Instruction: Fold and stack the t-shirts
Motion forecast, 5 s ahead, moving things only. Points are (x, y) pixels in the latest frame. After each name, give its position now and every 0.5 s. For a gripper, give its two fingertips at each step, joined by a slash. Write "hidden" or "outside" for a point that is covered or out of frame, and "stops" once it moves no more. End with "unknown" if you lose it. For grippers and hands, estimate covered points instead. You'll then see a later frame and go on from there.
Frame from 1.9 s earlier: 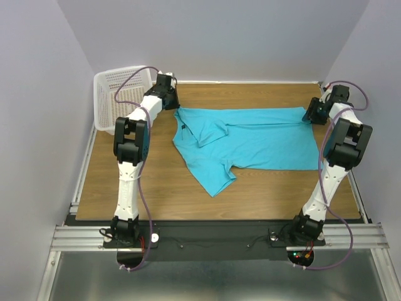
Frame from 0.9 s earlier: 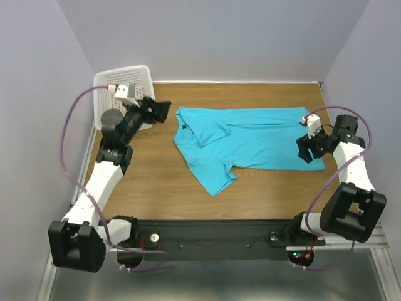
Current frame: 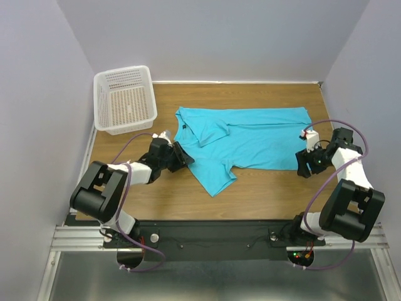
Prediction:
robot's left gripper: (186, 164)/(193, 160) (191, 161)/(191, 161) (192, 161)/(192, 161) (192, 162)/(192, 162) (192, 163)/(192, 163) (193, 162)/(193, 162) (193, 162)/(193, 162) (195, 153)/(195, 153) (189, 149)/(189, 149) stops
robot's right gripper: (298, 174)/(309, 168) (303, 174)/(315, 168) (318, 175)/(329, 172) (316, 173)/(326, 171) (320, 165)/(329, 165) (318, 168)/(325, 168) (321, 167)/(321, 167) (326, 152)/(326, 152) (327, 143)/(327, 143) (323, 142)/(323, 142) (325, 139)/(325, 139)

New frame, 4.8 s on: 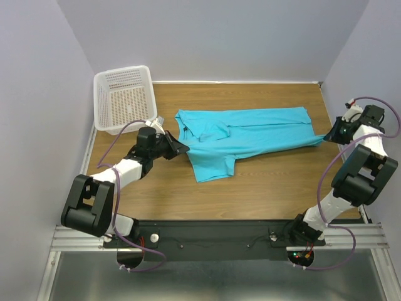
turquoise t-shirt: (243, 137) (243, 138) (243, 138) (243, 138) (243, 138) (243, 138) (242, 139) (242, 140) (241, 142) (240, 145) (238, 148)
robot's left gripper: (188, 148)/(188, 148) (187, 147)/(187, 147) (187, 155)/(187, 155) (178, 155)/(184, 152) (188, 171)/(194, 169) (198, 166)/(204, 164) (195, 169)/(195, 169) (194, 164)/(194, 164) (191, 159)/(191, 159) (192, 174)/(192, 174) (185, 189)/(189, 186)
robot's right gripper: (325, 138)/(325, 138) (324, 140)/(324, 140) (323, 140)/(323, 140) (322, 141)/(322, 141) (322, 141)/(322, 141) (322, 141)/(322, 141) (322, 141)/(322, 141) (322, 141)/(322, 141) (320, 145)/(320, 145) (314, 162)/(314, 162) (316, 161)/(316, 161)

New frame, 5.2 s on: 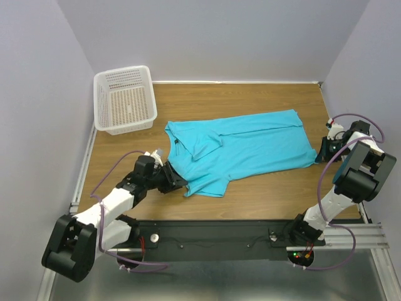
turquoise t-shirt: (237, 149) (237, 149) (237, 149) (238, 147) (238, 144) (239, 141) stops
robot's left gripper: (181, 186)/(187, 182) (186, 193)/(190, 190) (193, 186)/(193, 186) (196, 178)/(196, 178) (191, 163)/(191, 163) (192, 159)/(192, 159) (194, 146)/(194, 146) (193, 146)/(193, 146) (191, 138)/(191, 138) (191, 133)/(191, 133) (191, 130)/(191, 130)
robot's right gripper: (316, 161)/(316, 161) (315, 161)/(315, 161) (315, 161)/(315, 161) (316, 157)/(316, 157) (317, 150)/(317, 150) (316, 151)/(316, 151) (315, 150)/(315, 150) (312, 146)/(312, 146) (311, 143)/(311, 143) (306, 140)/(306, 140) (306, 137)/(306, 137)

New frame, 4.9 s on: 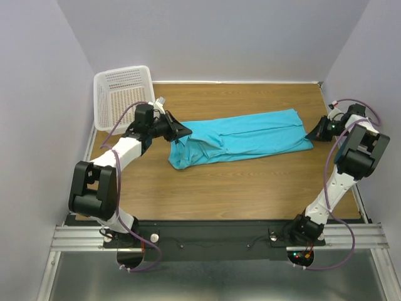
robot's left gripper: (191, 131)/(191, 131) (188, 129)/(188, 129) (185, 129)/(185, 129) (184, 132)/(184, 132) (183, 131)/(183, 131) (184, 125)/(184, 125) (181, 109)/(186, 106) (146, 105)/(164, 105) (159, 153)/(171, 148) (159, 160)/(171, 154) (160, 162)/(171, 156)
robot's right gripper: (306, 138)/(306, 138) (305, 136)/(305, 136) (303, 135)/(303, 135) (303, 135)/(303, 135) (303, 135)/(303, 135) (303, 134)/(303, 135) (303, 130)/(306, 133) (301, 120)/(305, 120) (214, 147)/(215, 140) (207, 153)/(208, 145) (206, 153)/(207, 149)

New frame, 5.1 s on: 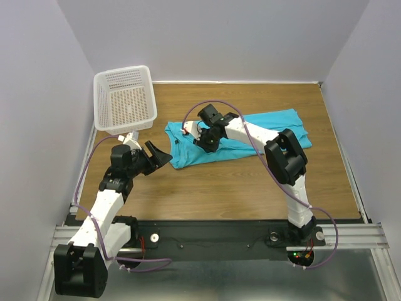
robot's left gripper: (161, 162)/(171, 156) (161, 162)/(172, 156) (161, 162)/(172, 156) (169, 159)/(179, 155) (179, 152)/(188, 151) (178, 170)/(183, 169) (174, 168)/(179, 168) (178, 167)/(180, 167) (180, 165)/(180, 165) (179, 163)/(179, 163) (175, 165)/(175, 165)
robot's right gripper: (207, 152)/(207, 150) (206, 142)/(206, 142) (210, 127)/(212, 124) (222, 126)/(227, 120) (256, 130)/(262, 125) (282, 135)/(289, 133) (286, 140)/(293, 139) (293, 141)/(300, 141) (301, 143)/(308, 144) (301, 145)/(308, 146) (306, 146)/(306, 146)

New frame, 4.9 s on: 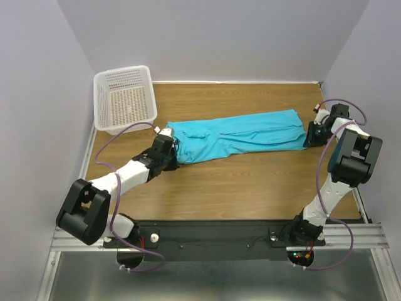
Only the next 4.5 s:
robot's right gripper: (304, 146)/(305, 146) (313, 148)/(313, 148) (312, 138)/(320, 139) (310, 139)/(311, 139) (298, 131)/(298, 131) (294, 122)/(297, 122) (281, 142)/(281, 142) (274, 145)/(274, 145) (264, 133)/(264, 133) (265, 130)/(266, 129)

